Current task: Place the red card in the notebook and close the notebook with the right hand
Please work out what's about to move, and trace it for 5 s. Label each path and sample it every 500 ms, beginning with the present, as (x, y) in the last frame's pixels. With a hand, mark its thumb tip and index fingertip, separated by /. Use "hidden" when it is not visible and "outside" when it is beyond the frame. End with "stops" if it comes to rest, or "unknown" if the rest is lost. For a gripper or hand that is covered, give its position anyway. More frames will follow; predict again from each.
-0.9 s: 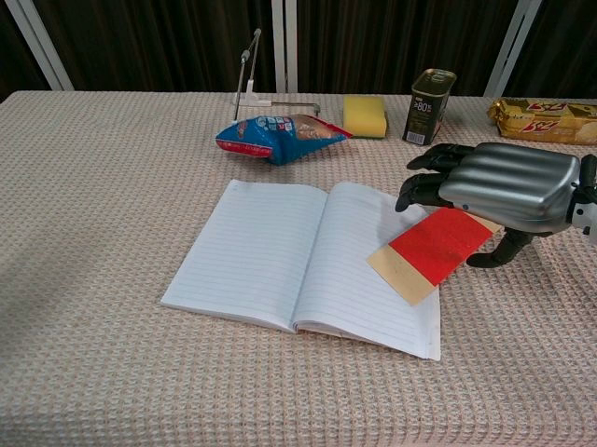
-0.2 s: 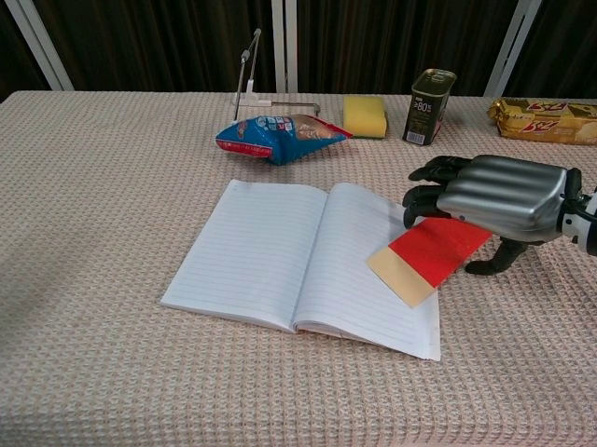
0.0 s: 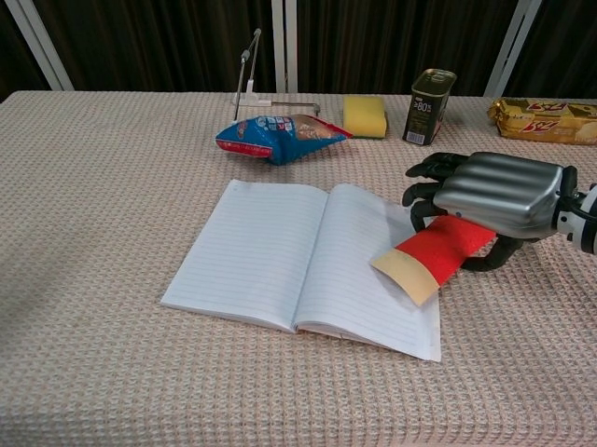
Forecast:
red card with tan ends: (440, 245) (410, 210) (279, 240) (279, 243) (265, 249) (266, 249) (284, 253) (298, 252) (301, 251) (302, 253) (305, 258)
right robot hand: (462, 264)/(421, 231) (432, 224)/(385, 194) (310, 234)/(257, 222) (309, 239)/(255, 229) (302, 235)/(225, 221) (261, 214)/(245, 216) (279, 239)/(261, 240) (294, 246)/(275, 247) (300, 233)/(276, 234) (347, 238)/(317, 237) (345, 246)/(316, 244)

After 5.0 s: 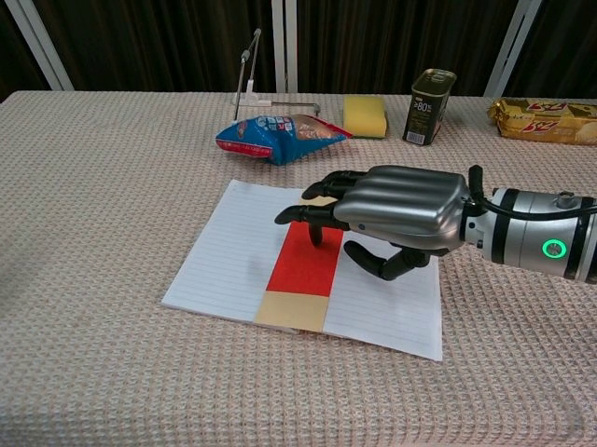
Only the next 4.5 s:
red card with tan ends: (305, 258) (305, 259) (302, 251) (302, 251) (301, 250) (291, 245) (275, 245) hidden hidden hidden
lined notebook: (309, 264) (309, 264) (309, 262) (309, 262) (307, 260) (298, 253) (275, 250) (254, 250) stops
right robot hand: (346, 246)/(317, 244) (335, 251)/(306, 249) (395, 246)/(349, 202) (448, 284)/(371, 201) (445, 288)/(361, 196) (417, 274)/(331, 176) (358, 252)/(265, 146) (281, 219)/(180, 107) (296, 191)/(229, 113) outside

